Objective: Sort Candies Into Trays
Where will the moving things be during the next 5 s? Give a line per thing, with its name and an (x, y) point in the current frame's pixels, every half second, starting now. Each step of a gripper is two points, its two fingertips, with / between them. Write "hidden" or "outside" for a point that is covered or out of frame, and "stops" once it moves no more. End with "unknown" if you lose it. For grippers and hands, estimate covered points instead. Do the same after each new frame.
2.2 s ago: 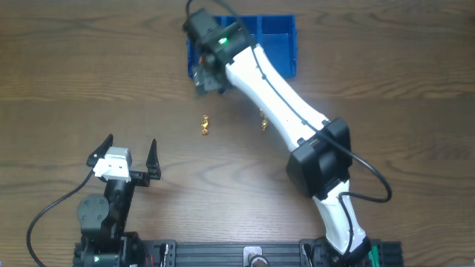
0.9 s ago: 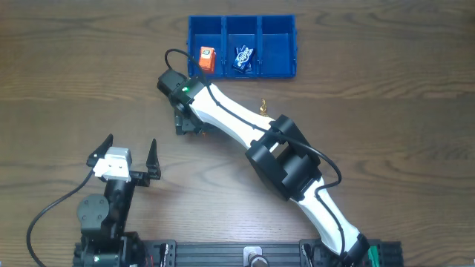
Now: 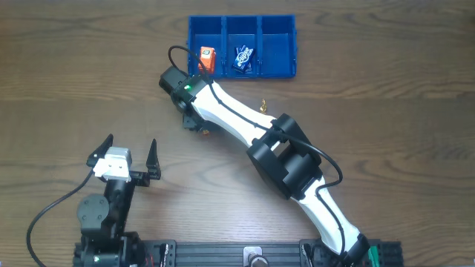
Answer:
gold wrapped candy: (206, 125) (206, 124) hidden hidden hidden hidden hidden (272, 45) stops
robot's right gripper: (202, 120)/(213, 120) (204, 120)/(210, 120) (203, 102)/(209, 102) (285, 1)/(292, 2) (277, 12)/(282, 13) (267, 11)/(296, 13) (266, 21)/(304, 23) (245, 109)/(280, 109) (248, 121)/(280, 122) (253, 120)/(277, 121) (262, 120)/(268, 120)

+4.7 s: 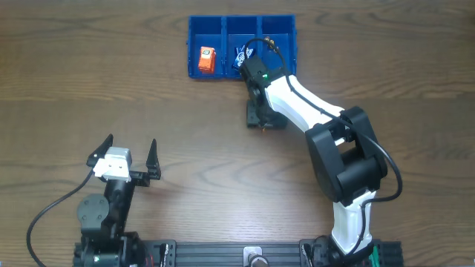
gold wrapped candy: (264, 123) (264, 123) hidden hidden hidden hidden hidden (275, 58) stops
robot's right gripper: (257, 120)/(273, 121) (263, 120)/(267, 120) (263, 104)/(268, 104) (279, 19)/(284, 19) (276, 28)/(296, 29) (264, 51)/(299, 50) (251, 94)/(283, 94) (250, 102)/(281, 102) (250, 103)/(275, 103) (252, 104)/(272, 104) (260, 105)/(265, 105)

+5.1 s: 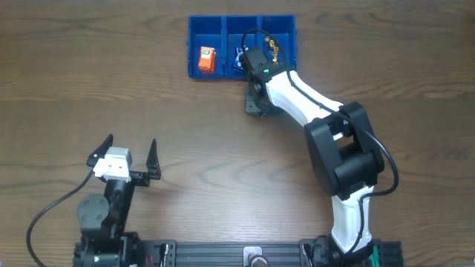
gold wrapped candy: (263, 108) hidden hidden hidden hidden (278, 70) stops
robot's right gripper: (260, 105)/(265, 105) outside (274, 37)/(280, 37) (272, 38)/(289, 39) (264, 40)/(299, 41) (324, 43)/(374, 46) (342, 113)/(387, 117) (333, 126)/(376, 124) (323, 135)/(363, 132) stops

